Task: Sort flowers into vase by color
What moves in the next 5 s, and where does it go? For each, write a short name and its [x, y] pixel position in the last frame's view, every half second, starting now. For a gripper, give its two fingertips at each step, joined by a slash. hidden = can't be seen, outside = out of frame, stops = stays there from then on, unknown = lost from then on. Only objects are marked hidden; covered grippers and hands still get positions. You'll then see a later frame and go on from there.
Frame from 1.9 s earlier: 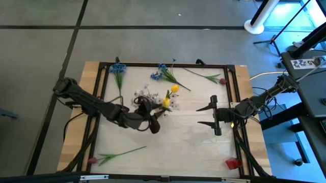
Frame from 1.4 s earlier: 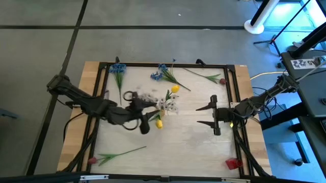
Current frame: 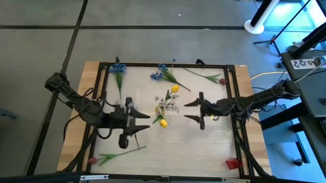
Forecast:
white flower bunch: [132, 125] [141, 128] [151, 131] [147, 135] [145, 139] [145, 141] [147, 138] [151, 135] [148, 132] [138, 118] [136, 100]
robot's left gripper: [150, 118]/[149, 126] [159, 132]/[158, 141] [162, 144]/[159, 153] [159, 149]/[155, 158] [159, 149]/[155, 158] [147, 150]/[146, 158] [142, 142]/[145, 144] [146, 133]/[150, 134] [150, 131]/[150, 131] [137, 117]/[137, 118] [138, 96]/[138, 96]
robot's right gripper: [184, 115]/[184, 106] [187, 140]/[185, 130] [170, 151]/[170, 140] [155, 148]/[156, 136] [148, 147]/[149, 137] [161, 148]/[162, 138] [165, 146]/[167, 135] [166, 145]/[168, 135] [167, 145]/[169, 135] [174, 154]/[174, 143] [175, 157]/[176, 145]

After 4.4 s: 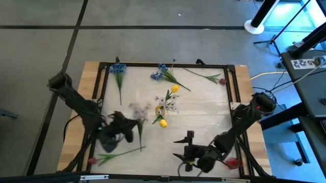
yellow glass vase: [160, 110] [160, 110] [160, 110] [160, 110] [160, 111] [160, 113] [162, 112] [166, 112] stops
white flower bunch: [141, 122] [134, 104] [144, 89] [152, 85] [159, 94] [164, 101] [175, 97] [186, 95] [189, 96] stops
white flower bunch: [167, 105] [167, 105] [167, 105] [167, 105] [167, 106] [171, 109] [181, 105] [189, 103] stops
yellow tulip: [160, 118] [160, 118] [160, 118] [160, 118] [162, 120] [171, 123] [185, 116] [192, 111] stops
yellow tulip: [170, 96] [170, 96] [170, 96] [170, 96] [171, 97] [175, 102] [183, 102] [188, 100] stops
robot's left gripper: [140, 120]/[140, 120] [136, 101]/[136, 101] [145, 86]/[145, 86] [152, 85]/[152, 85] [158, 92]/[158, 92] [162, 103]/[162, 104] [158, 101]/[160, 103] [155, 112]/[156, 114] [165, 108]/[168, 113] [167, 106]/[169, 112] [166, 103]/[168, 109]
robot's right gripper: [172, 153]/[173, 142] [175, 156]/[176, 145] [175, 159]/[176, 148] [176, 160]/[176, 149] [176, 162]/[177, 150] [177, 163]/[177, 151] [177, 163]/[176, 151] [178, 158]/[178, 147] [189, 128]/[193, 119] [192, 121]/[195, 111] [186, 114]/[190, 102]

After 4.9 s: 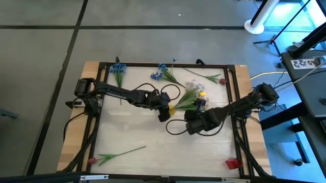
yellow glass vase: [168, 111] [168, 111] [168, 111] [168, 111] [168, 111] [167, 112] [167, 111] [173, 109] [180, 106] [185, 104] [186, 105]
white flower bunch: [189, 96] [189, 96] [189, 96] [189, 96] [189, 96] [190, 96] [190, 96] [196, 94] [203, 89] [209, 82] [213, 82]
white flower bunch: [192, 104] [192, 104] [192, 104] [192, 104] [192, 104] [192, 104] [192, 103] [198, 100] [205, 95] [211, 89] [217, 92]
yellow tulip: [192, 110] [192, 110] [192, 110] [192, 110] [192, 110] [192, 110] [193, 109] [198, 106] [206, 99] [212, 92] [220, 97]
yellow tulip: [190, 101] [190, 101] [190, 101] [190, 101] [190, 101] [190, 101] [190, 100] [195, 98] [203, 93] [209, 86] [215, 89]
robot's left gripper: [166, 104]/[169, 110] [160, 91]/[165, 98] [164, 101]/[168, 109] [167, 103]/[171, 111] [166, 108]/[170, 116] [163, 108]/[167, 117] [164, 108]/[168, 116] [174, 106]/[178, 113] [190, 101]/[194, 107] [190, 100]/[193, 108] [191, 101]/[193, 111]
robot's right gripper: [187, 117]/[192, 104] [192, 98]/[195, 86] [199, 113]/[202, 101] [201, 115]/[202, 104] [200, 116]/[201, 104] [200, 116]/[201, 105] [199, 116]/[201, 105] [206, 114]/[208, 102] [215, 111]/[218, 100] [215, 115]/[219, 103] [210, 127]/[213, 115]

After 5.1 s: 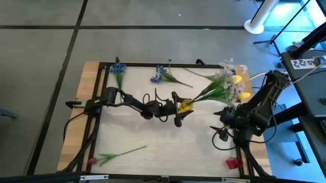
yellow glass vase: [185, 106] [183, 101] [181, 102] [178, 105] [179, 110] [179, 110] [178, 110] [175, 108] [168, 103] [164, 102] [164, 104]
white flower bunch: [214, 83] [201, 73] [186, 72] [190, 79] [195, 87] [195, 89] [195, 90] [190, 89] [178, 85] [170, 84] [168, 85]
white flower bunch: [218, 93] [212, 94] [208, 103] [205, 99] [205, 96] [206, 96] [205, 96] [200, 95] [188, 92] [181, 93] [180, 94]
yellow tulip: [221, 99] [213, 98] [202, 106] [202, 104] [207, 105] [206, 104] [206, 104] [199, 103] [187, 98] [181, 99] [180, 101]
yellow tulip: [216, 89] [207, 85] [196, 91] [196, 98] [202, 103] [202, 102] [201, 102] [195, 100] [183, 95] [176, 96] [174, 97]
robot's left gripper: [191, 100]/[193, 111] [188, 96]/[189, 108] [188, 93]/[190, 104] [183, 102]/[184, 111] [185, 106]/[185, 116] [185, 105]/[185, 115] [185, 104]/[186, 116] [168, 105]/[169, 116] [148, 103]/[150, 114] [148, 105]/[150, 115] [147, 106]/[149, 117]
robot's right gripper: [210, 127]/[214, 114] [207, 122]/[211, 109] [203, 115]/[208, 102] [194, 118]/[198, 105] [181, 117]/[183, 103] [179, 113]/[180, 103] [178, 112]/[180, 106] [175, 107]/[177, 102] [164, 104]/[166, 99] [161, 103]/[163, 99] [161, 105]/[163, 100]

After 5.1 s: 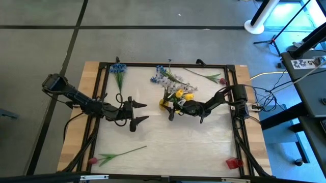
robot's left gripper: [147, 106]/[149, 117] [147, 106]/[149, 116] [147, 106]/[149, 117] [147, 108]/[149, 118] [147, 108]/[148, 119] [147, 109]/[148, 119] [147, 110]/[148, 121] [147, 109]/[148, 119] [139, 99]/[143, 108] [131, 95]/[137, 101] [122, 92]/[130, 95]
robot's right gripper: [161, 105]/[163, 100] [160, 106]/[163, 99] [160, 105]/[164, 97] [164, 108]/[167, 99] [175, 113]/[177, 103] [187, 114]/[189, 104] [202, 94]/[208, 85] [207, 74]/[213, 70] [197, 67]/[203, 63] [182, 83]/[184, 77] [182, 85]/[185, 80]

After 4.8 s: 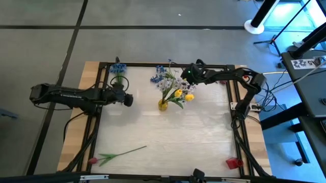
blue flower bunch: [168, 77] [169, 76] [182, 80] [202, 88] [203, 91] [205, 94] [210, 90] [215, 85] [226, 99] [240, 124] [254, 148]
robot's left gripper: [125, 92]/[132, 96] [121, 95]/[129, 98] [118, 95]/[127, 97] [123, 93]/[131, 96] [129, 94]/[136, 98] [130, 96]/[136, 101] [130, 96]/[137, 101] [132, 96]/[138, 100] [134, 99]/[140, 104] [136, 100]/[141, 106] [137, 101]/[141, 106]
robot's right gripper: [181, 85]/[183, 79] [182, 86]/[185, 82] [190, 88]/[191, 88] [220, 103]/[222, 101] [204, 97]/[208, 91] [204, 95]/[204, 94] [205, 85]/[206, 85] [208, 80]/[208, 80] [221, 112]/[221, 112] [251, 150]/[251, 150] [258, 157]/[257, 157]

